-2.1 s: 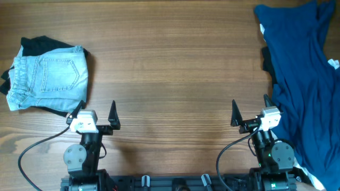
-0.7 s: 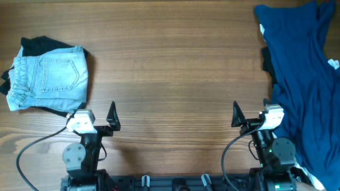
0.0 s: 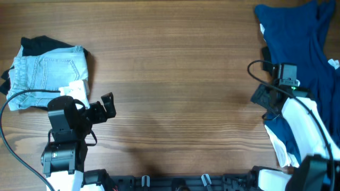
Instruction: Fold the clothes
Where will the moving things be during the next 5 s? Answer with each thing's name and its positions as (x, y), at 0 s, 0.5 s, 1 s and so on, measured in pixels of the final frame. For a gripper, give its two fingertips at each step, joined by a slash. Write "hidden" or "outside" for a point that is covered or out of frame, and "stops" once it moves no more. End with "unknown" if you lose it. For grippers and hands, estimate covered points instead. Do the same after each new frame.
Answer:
blue T-shirt: (307, 83) (307, 83) (305, 81) (276, 73) (252, 76) (252, 76) (252, 76) (252, 72) (250, 71) (225, 67) (199, 62)
robot's left gripper: (83, 100)/(111, 95) (83, 100)/(111, 95) (83, 100)/(110, 95) (83, 99)/(111, 94) (92, 94)/(117, 91) (161, 97)/(179, 94) (183, 88)/(183, 88) (108, 63)/(113, 60) (179, 84)/(188, 81) (106, 33)/(106, 33) (151, 96)/(170, 88)
robot's right gripper: (260, 99)/(284, 113) (262, 107)/(273, 114) (270, 96)/(270, 96) (177, 70)/(177, 69) (219, 57)/(245, 59) (240, 66)/(266, 73) (240, 68)/(266, 75) (240, 69)/(266, 76) (240, 70)/(266, 77) stops

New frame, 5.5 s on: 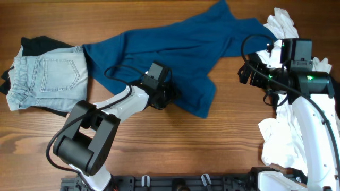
blue T-shirt: (175, 57) (171, 69) (167, 76) (167, 76) (159, 55) (164, 45) (162, 31) (166, 55) (170, 77) stops
folded light blue jeans: (48, 80) (48, 80) (48, 80) (48, 80) (48, 80) (48, 80) (48, 80) (48, 80) (48, 80) (48, 79) (41, 79)
robot's left gripper: (169, 99)/(179, 93) (116, 116)/(116, 116) (98, 115)/(98, 115) (98, 115)/(98, 115) (51, 39)/(51, 39) outside outside (111, 106)/(111, 106) (97, 118)/(97, 118) (81, 80)/(83, 79) (62, 87)/(62, 87)
robot's right gripper: (240, 72)/(266, 80) (242, 77)/(268, 86) (232, 92)/(250, 102) (239, 96)/(240, 96) (289, 33)/(289, 33) outside outside (265, 80)/(265, 80) (262, 105)/(262, 105) (261, 99)/(261, 99) (261, 99)/(261, 99)

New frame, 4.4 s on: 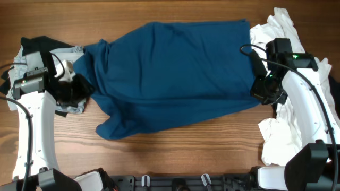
blue T-shirt: (170, 77) (170, 77) (171, 77) (171, 77) (171, 79) (171, 81) (170, 81) (170, 64) (152, 73) (149, 13) (159, 40)
folded light blue jeans: (48, 80) (45, 79) (29, 77) (22, 76) stops
folded black garment: (46, 73) (42, 73) (27, 69) (21, 67) stops
robot's left gripper: (86, 96)/(94, 90) (73, 91)/(73, 91) (51, 91)/(58, 81) (102, 117)/(119, 110) (109, 120)/(109, 120) (100, 118)/(100, 118) (100, 118)/(100, 118) (89, 86)/(89, 86) (59, 43)/(59, 43) outside (92, 58)/(92, 58)
robot's right gripper: (261, 99)/(261, 99) (261, 99)/(261, 99) (257, 96)/(265, 99) (251, 90)/(270, 97) (254, 97)/(268, 102) (233, 124)/(247, 133) (240, 121)/(241, 121) (253, 86)/(254, 86) (277, 46)/(277, 46) outside (250, 58)/(250, 58)

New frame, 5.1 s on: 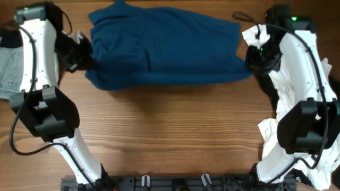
blue T-shirt: (162, 49) (169, 70) (169, 70) (168, 70) (163, 70) (158, 70) (161, 70) (161, 70) (161, 70) (159, 71) (160, 58)
robot's left gripper: (97, 68)/(97, 68) (114, 118)/(114, 118) (110, 120)/(116, 116) (86, 87)/(96, 78) (93, 91)/(93, 91) (57, 73)/(57, 73) (88, 109)/(106, 97) (105, 126)/(116, 121) (105, 125)/(113, 121) (102, 122)/(102, 122) (87, 74)/(87, 74)
robot's right gripper: (250, 71)/(250, 71) (260, 104)/(260, 104) (259, 102)/(260, 103) (259, 101)/(259, 101) (259, 100)/(259, 100) (253, 97)/(253, 97) (251, 95)/(252, 95) (251, 95)/(253, 96) (251, 96)/(253, 96) (250, 99)/(250, 99) (239, 78)/(240, 78)

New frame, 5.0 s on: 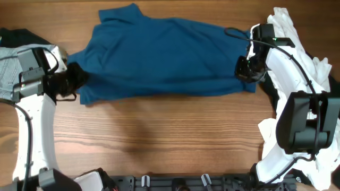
blue T-shirt: (160, 58) (160, 58) (160, 57) (164, 59) (168, 61) (168, 60) (169, 59) (169, 60) (162, 67) stops
robot's left gripper: (87, 74)/(87, 74) (89, 54)/(93, 51) (76, 86)/(89, 76) (72, 95)/(83, 86) (93, 78)/(109, 69) (118, 84)/(118, 84) (96, 83)/(115, 70) (93, 97)/(109, 86) (79, 112)/(96, 98) stops
robot's right gripper: (239, 78)/(240, 78) (237, 51)/(243, 53) (240, 81)/(253, 85) (260, 85)/(262, 86) (248, 74)/(265, 80) (246, 75)/(263, 81) (246, 75)/(263, 82) (238, 76)/(250, 79) (236, 85)/(251, 89) (238, 78)/(249, 82) (245, 58)/(247, 59)

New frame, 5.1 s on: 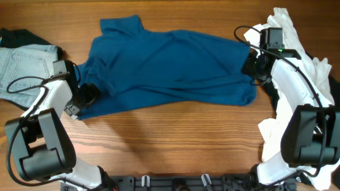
blue T-shirt: (162, 67) (162, 67) (162, 67) (162, 67) (162, 67) (162, 68) (162, 69) (162, 71) (160, 75) stops
robot's left gripper: (78, 113)/(96, 98) (78, 113)/(95, 98) (78, 114)/(94, 100) (76, 115)/(93, 102) (76, 115)/(93, 101) (76, 115)/(92, 101) (76, 115)/(93, 101) (76, 116)/(93, 102) (70, 122)/(90, 104) (86, 53)/(107, 44) (87, 33)/(104, 25)
robot's right gripper: (245, 68)/(254, 73) (237, 47)/(249, 50) (247, 45)/(247, 45) (247, 57)/(259, 60) (242, 90)/(246, 91) (242, 98)/(247, 99) (249, 97)/(249, 97) (266, 96)/(266, 97) (256, 82)/(265, 84) (244, 67)/(263, 72) (243, 67)/(263, 72)

